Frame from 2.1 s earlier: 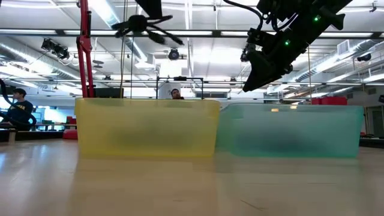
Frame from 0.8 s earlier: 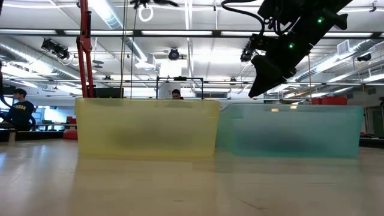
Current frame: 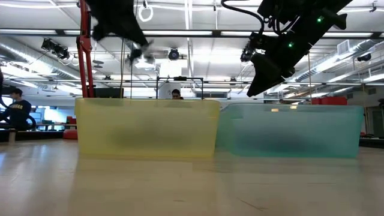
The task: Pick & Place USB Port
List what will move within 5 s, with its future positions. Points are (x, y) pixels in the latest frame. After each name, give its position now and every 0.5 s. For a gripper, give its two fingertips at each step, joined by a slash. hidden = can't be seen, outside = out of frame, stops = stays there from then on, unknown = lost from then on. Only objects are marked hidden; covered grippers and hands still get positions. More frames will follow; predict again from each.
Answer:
black USB cable hub: (139, 53) (156, 79) (151, 95) hidden hidden hidden hidden hidden hidden hidden hidden
robot's left gripper: (146, 38)/(146, 38) (161, 67)/(161, 67) (158, 80)/(158, 80) (159, 84)/(162, 79) (165, 74)/(168, 70) (167, 74)/(170, 69) (178, 54)/(180, 50) (156, 77)/(158, 72) (131, 77)/(131, 72) (123, 79)/(123, 74) (121, 81)/(121, 74)
robot's right gripper: (248, 95)/(253, 94) (248, 95)/(252, 94) (246, 93)/(251, 92) (245, 93)/(250, 92) (222, 64)/(222, 69) (266, 54)/(263, 62) (276, 60)/(272, 66) (277, 70)/(274, 76) (278, 84)/(276, 89) (278, 86)/(276, 91) (276, 89)/(276, 94)

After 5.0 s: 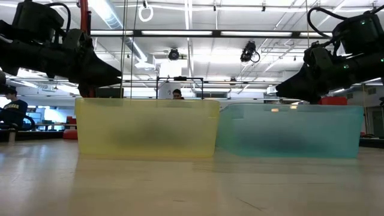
robot's left gripper: (121, 81)/(121, 74) (121, 81)/(121, 74) (121, 69)/(120, 61) (112, 38)/(110, 29) (102, 19)/(98, 9) (105, 31)/(103, 21) (109, 59)/(108, 51) (108, 66)/(108, 59) stops
robot's right gripper: (276, 89)/(276, 94) (276, 89)/(276, 94) (278, 64)/(278, 71) (296, 26)/(293, 35) (306, 12)/(302, 22) (305, 14)/(302, 24) (296, 40)/(293, 49) (297, 60)/(293, 66) stops

